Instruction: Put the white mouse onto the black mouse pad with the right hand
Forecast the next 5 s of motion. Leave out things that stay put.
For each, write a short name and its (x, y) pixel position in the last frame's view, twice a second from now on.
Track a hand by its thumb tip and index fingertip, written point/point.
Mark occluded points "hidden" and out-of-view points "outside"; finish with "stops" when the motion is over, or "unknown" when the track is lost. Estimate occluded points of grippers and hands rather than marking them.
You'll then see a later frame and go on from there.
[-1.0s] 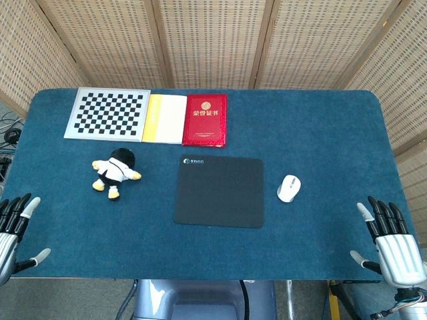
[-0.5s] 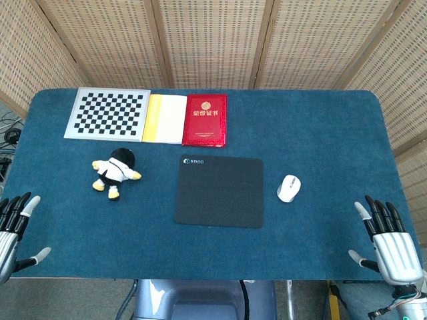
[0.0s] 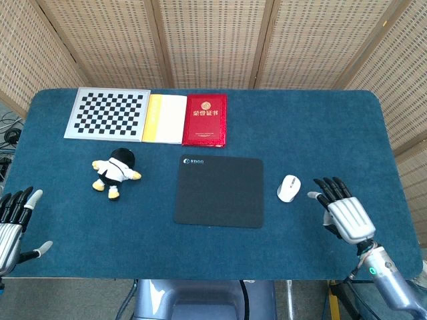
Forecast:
white computer mouse: (289, 189) (289, 189) (289, 189) (294, 191) (298, 195) (300, 197) (300, 197) (292, 196) (272, 195) (243, 200) (230, 196)
left robot hand: (51, 243)/(41, 191) (50, 239)/(40, 187) (49, 236)/(38, 185) (49, 236)/(37, 185) (49, 236)/(37, 185) (51, 237)/(40, 186) (51, 236)/(40, 186) (52, 235)/(41, 185) (52, 233)/(42, 183) (49, 229)/(37, 180) (46, 226)/(34, 178)
right robot hand: (326, 213)/(309, 194) (292, 189)/(277, 176) (285, 189)/(273, 179) (297, 190)/(287, 180) (309, 189)/(299, 174) (309, 207)/(302, 166) (305, 211)/(299, 176) (295, 208)/(289, 182) (278, 205)/(266, 183) (253, 205)/(231, 192) (238, 200)/(216, 193)

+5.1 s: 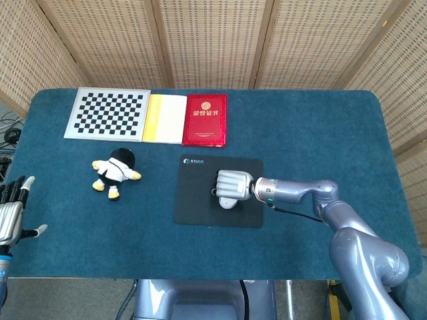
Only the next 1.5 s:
white computer mouse: (228, 195) (221, 190) stops
left robot hand: (46, 226)/(33, 177) (45, 225)/(32, 177) (47, 226)/(35, 177) (55, 228)/(45, 178)
right robot hand: (236, 199)/(214, 193) (225, 195)/(206, 191) (221, 181)/(202, 177) (287, 162)/(259, 143)

